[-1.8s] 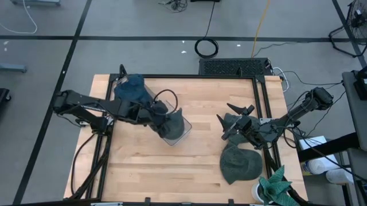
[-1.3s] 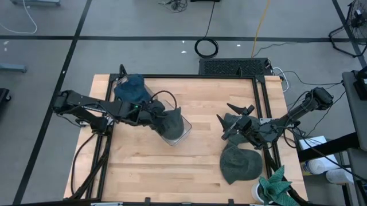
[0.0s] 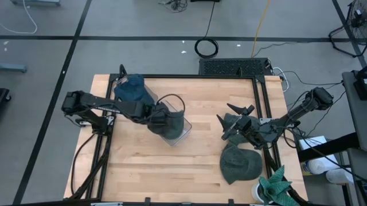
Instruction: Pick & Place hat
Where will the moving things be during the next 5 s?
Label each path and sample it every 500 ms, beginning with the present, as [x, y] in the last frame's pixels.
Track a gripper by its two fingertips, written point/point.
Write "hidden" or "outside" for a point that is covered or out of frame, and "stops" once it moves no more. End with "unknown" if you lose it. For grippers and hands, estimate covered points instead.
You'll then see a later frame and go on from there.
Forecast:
robot's left gripper: [162, 118]/[163, 119] [159, 116]/[160, 117] [158, 112]/[162, 119] [161, 115]/[164, 125] [165, 115]/[168, 120] [162, 119]/[163, 122] [166, 116]/[166, 116] [167, 124]/[167, 125] [171, 123]/[171, 123] [176, 116]/[176, 116] [170, 116]/[170, 116]

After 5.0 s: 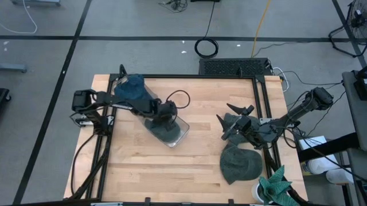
robot's left gripper: [170, 116]/[170, 116] [171, 112]/[171, 112] [166, 118]/[166, 118] [169, 121]/[169, 122] [168, 120]/[168, 121] [172, 118]/[172, 118] [177, 118]/[177, 120] [169, 118]/[169, 119] [165, 118]/[165, 120] [159, 116]/[158, 118] [162, 117]/[161, 119]
robot's right gripper: [217, 115]/[226, 105] [217, 115]/[226, 105] [217, 115]/[226, 105] [217, 115]/[226, 105] [217, 115]/[226, 105] [217, 115]/[226, 105] [217, 115]/[226, 106] [207, 120]/[214, 110] [239, 125]/[249, 118] [235, 142]/[242, 133] [239, 140]/[246, 131]

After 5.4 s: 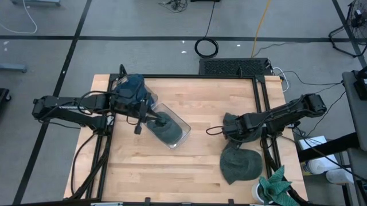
dark green cap: [242, 129] [241, 128] [240, 127] [231, 122] [213, 117] [196, 110] [187, 106] [194, 96] [209, 82] [207, 82] [206, 82]
robot's left gripper: [162, 117]/[161, 119] [162, 118]/[161, 119] [162, 118]/[161, 119] [162, 118]/[161, 119] [162, 118]/[161, 119] [164, 117]/[163, 119] [168, 121]/[167, 123] [168, 103]/[169, 105] [180, 96]/[181, 100] [191, 90]/[194, 94] [188, 85]/[192, 87]
robot's right gripper: [238, 139]/[242, 133] [239, 137]/[240, 136] [238, 135]/[238, 135] [230, 127]/[230, 127] [216, 117]/[216, 117] [203, 112]/[203, 112] [195, 113]/[195, 113] [201, 100]/[201, 100] [211, 88]/[211, 88] [207, 90]/[208, 90] [206, 90]/[206, 90]

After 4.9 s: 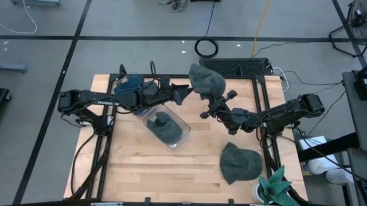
dark green cap: [208, 81] [201, 85] [202, 85] [197, 85] [187, 88] [177, 102] [166, 116] [158, 121] [153, 113] [160, 117] [164, 122]
robot's left gripper: [189, 86]/[193, 89] [189, 85]/[192, 87] [192, 87]/[195, 89] [194, 87]/[194, 87] [191, 80]/[191, 81] [176, 85]/[176, 85] [162, 118]/[162, 119] [163, 119]/[163, 119] [158, 110]/[158, 110] [165, 116]/[165, 116] [164, 124]/[164, 124]
robot's right gripper: [207, 90]/[207, 90] [202, 93]/[202, 93] [202, 93]/[202, 93] [202, 93]/[202, 93] [193, 106]/[197, 100] [199, 113]/[206, 101] stops

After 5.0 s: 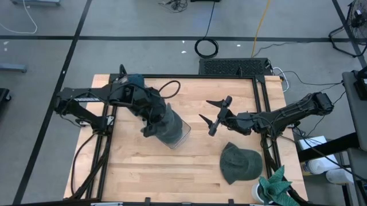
robot's left gripper: [164, 124]/[164, 124] [169, 126]/[169, 127] [170, 123]/[170, 124] [166, 118]/[166, 118] [163, 114]/[165, 118] [157, 104]/[161, 112] [174, 114]/[174, 116] [167, 109]/[167, 109] [165, 110]/[165, 110] [174, 116]/[174, 116] [170, 116]/[170, 116]

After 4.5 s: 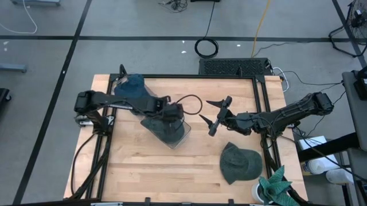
robot's left gripper: [174, 116]/[174, 116] [170, 116]/[170, 116] [168, 111]/[168, 111] [167, 119]/[167, 120] [164, 120]/[164, 120] [168, 123]/[168, 123] [171, 124]/[171, 124] [171, 123]/[171, 124] [172, 118]/[172, 119] [168, 123]/[168, 124] [160, 118]/[160, 119]
robot's right gripper: [199, 114]/[206, 102] [199, 114]/[206, 102] [199, 114]/[206, 102] [199, 114]/[206, 102] [199, 114]/[206, 102] [199, 114]/[206, 102] [199, 113]/[206, 101] [199, 113]/[206, 101] [199, 114]/[206, 102] [203, 138]/[207, 123] [226, 150]/[231, 138]

